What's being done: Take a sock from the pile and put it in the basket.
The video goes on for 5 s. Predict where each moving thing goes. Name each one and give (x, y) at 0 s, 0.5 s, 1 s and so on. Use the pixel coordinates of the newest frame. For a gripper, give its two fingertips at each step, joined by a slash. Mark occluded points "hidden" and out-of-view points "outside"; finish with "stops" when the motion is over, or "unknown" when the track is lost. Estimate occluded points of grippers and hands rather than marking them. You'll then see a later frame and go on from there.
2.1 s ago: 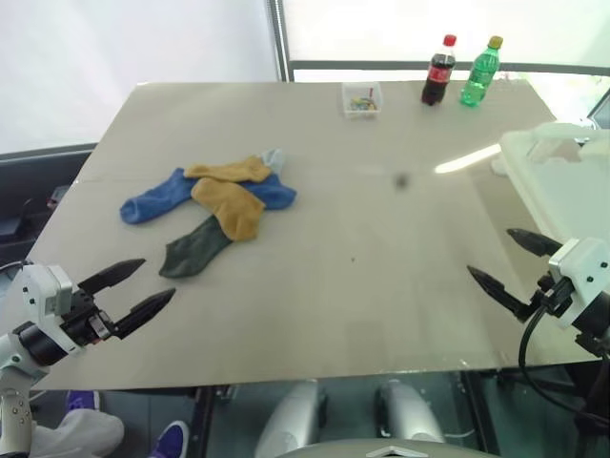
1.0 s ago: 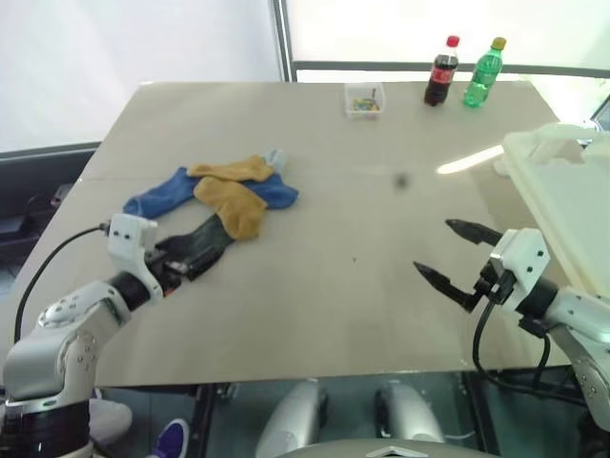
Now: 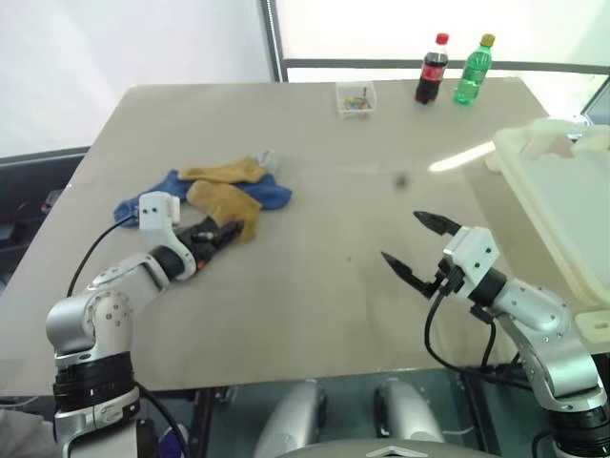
mustard yellow sock: (226, 207) (232, 205) (233, 205) (233, 205) (242, 210) (296, 236) (373, 263) (386, 274) (393, 276) stops
dark green sock: (196, 246) (203, 244) (207, 245) (207, 245) (209, 245) (217, 246) (218, 247) (219, 247) (220, 246) (213, 248) (207, 251)
left gripper: (215, 219)/(242, 223) (220, 219)/(257, 230) (221, 220)/(246, 233) (222, 221)/(244, 230) (241, 231)/(249, 234) (304, 259)/(307, 262) (377, 285)/(379, 289) (335, 271)/(347, 285) (364, 219)/(377, 238) (366, 242)/(369, 245) (343, 263)/(344, 266)
right gripper: (413, 212)/(380, 251) (413, 213)/(381, 251) (414, 213)/(382, 251) (413, 213)/(382, 252) (412, 215)/(381, 253) (417, 215)/(386, 253) (441, 216)/(406, 253) (436, 242)/(406, 279) (423, 269)/(396, 300) (426, 290)/(415, 298) (432, 270)/(427, 281)

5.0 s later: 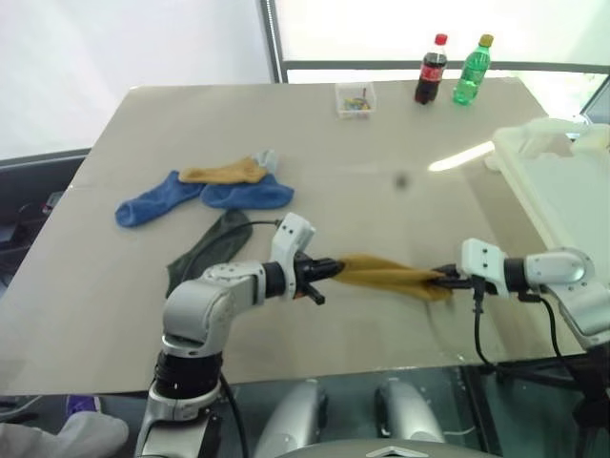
left gripper: (343, 263)/(344, 266) (333, 265)/(344, 273) (321, 268)/(346, 281) (330, 254)/(351, 274) (343, 255)/(356, 276) (348, 277)/(351, 280) (335, 262)/(357, 276) (264, 201)/(300, 207) (238, 178)/(269, 185) (232, 177)/(260, 182) (230, 179)/(257, 182)
right gripper: (432, 270)/(427, 281) (422, 260)/(424, 285) (415, 253)/(422, 295) (430, 260)/(412, 292) (432, 279)/(412, 289) (424, 268)/(417, 274) (429, 252)/(417, 275) (429, 217)/(404, 252) (403, 205)/(377, 242) (402, 197)/(376, 233) (403, 187)/(376, 224)

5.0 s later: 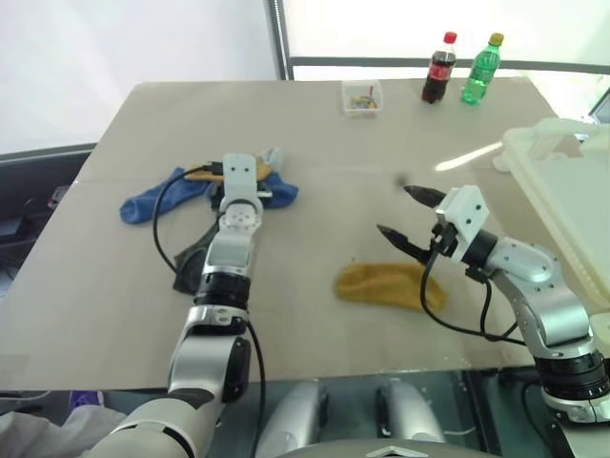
mustard yellow sock: (231, 171) (230, 171) (230, 171) (247, 183) (294, 203) (348, 233) (362, 243) (363, 247) (374, 260) (384, 274) (386, 277)
left gripper: (230, 179)/(257, 182) (232, 175)/(254, 177) (235, 177)/(250, 177) (258, 190)/(262, 191) (307, 211)/(311, 214) (354, 234)/(359, 239) (338, 233)/(348, 242) (316, 235)/(322, 238) (330, 254)/(334, 257) (344, 274)/(346, 277) (337, 268)/(340, 271)
right gripper: (403, 187)/(376, 224) (404, 188)/(377, 225) (406, 189)/(378, 225) (408, 191)/(380, 227) (411, 195)/(383, 230) (424, 201)/(395, 234) (423, 218)/(397, 248) (409, 232)/(386, 256) (414, 249)/(399, 265) (419, 267)/(412, 275) (425, 273)/(417, 284)

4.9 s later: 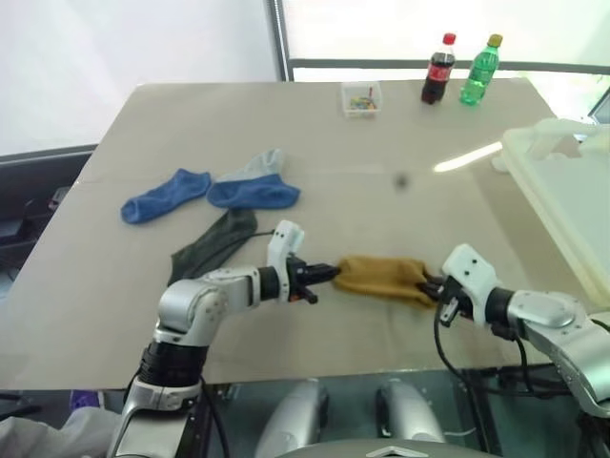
mustard yellow sock: (392, 285) (393, 286) (394, 286) (394, 286) (398, 285) (409, 285) (421, 293) (423, 295) (422, 296) (425, 296) (428, 296)
mustard yellow sock: (385, 277) (388, 280) (390, 281) (390, 281) (394, 279) (407, 279) (420, 288) (422, 290) (421, 292) (424, 292) (427, 292)
left gripper: (338, 268)/(340, 271) (331, 267)/(338, 271) (338, 274)/(344, 278) (348, 278)/(353, 282) (366, 278)/(369, 281) (390, 275)/(392, 279) (435, 293)/(436, 297) (442, 296)/(443, 300) (409, 301)/(411, 305) (408, 293)/(412, 301) (407, 286)/(413, 298)
right gripper: (423, 277)/(417, 284) (431, 259)/(420, 283) (422, 264)/(412, 285) (413, 277)/(407, 288) (407, 284)/(403, 288) (409, 284)/(405, 289) (419, 291)/(417, 296) (440, 296)/(437, 301) (410, 264)/(408, 270) (418, 271)/(415, 277) (426, 277)/(423, 283)

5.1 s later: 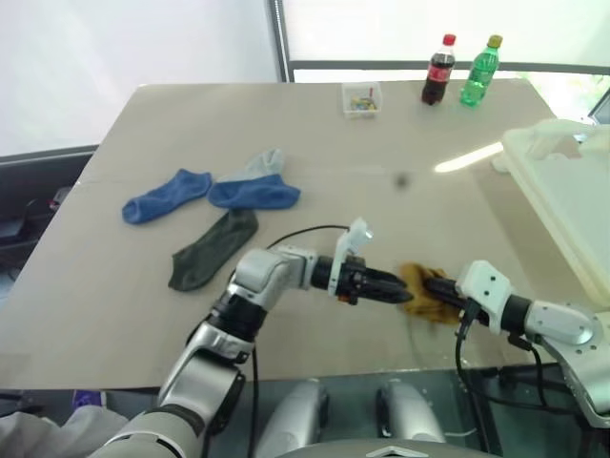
mustard yellow sock: (429, 296) (429, 295) (421, 309) (464, 253) (517, 181) (538, 185) (501, 243) (422, 267) (414, 278) (405, 276) (492, 223)
mustard yellow sock: (428, 292) (428, 292) (422, 306) (464, 250) (516, 177) (536, 181) (498, 240) (422, 264) (414, 275) (405, 273) (492, 221)
dark green sock: (213, 248) (207, 248) (209, 247) (208, 247) (207, 248) (205, 248) stops
left gripper: (407, 284)/(414, 297) (363, 274)/(367, 295) (316, 248)/(321, 293) (322, 241)/(329, 286) (330, 232)/(340, 278) (331, 228)/(343, 273) (324, 231)/(337, 274) (319, 233)/(333, 276) (318, 235)/(333, 278) (319, 233)/(333, 276) (322, 220)/(338, 263)
right gripper: (428, 279)/(424, 284) (429, 276)/(426, 292) (445, 268)/(417, 303) (478, 231)/(458, 253) (526, 170)/(518, 181) (544, 175)/(540, 181) (508, 230)/(500, 237) (436, 251)/(419, 263) (434, 251)/(412, 281) (416, 268)/(404, 274) outside

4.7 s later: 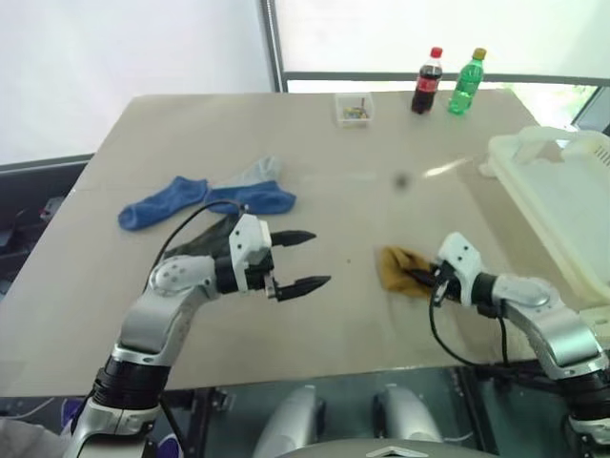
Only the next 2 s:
mustard yellow sock: (408, 273) (549, 190) (592, 180) (586, 200) (588, 203)
mustard yellow sock: (408, 270) (549, 188) (592, 177) (586, 197) (588, 200)
left gripper: (316, 236)/(332, 277) (326, 210)/(343, 254) (332, 197)/(350, 241) (335, 197)/(355, 239) (338, 198)/(359, 239)
right gripper: (414, 268)/(408, 273) outside (586, 194)/(581, 199) (592, 190)/(587, 196) (601, 182)/(596, 190)

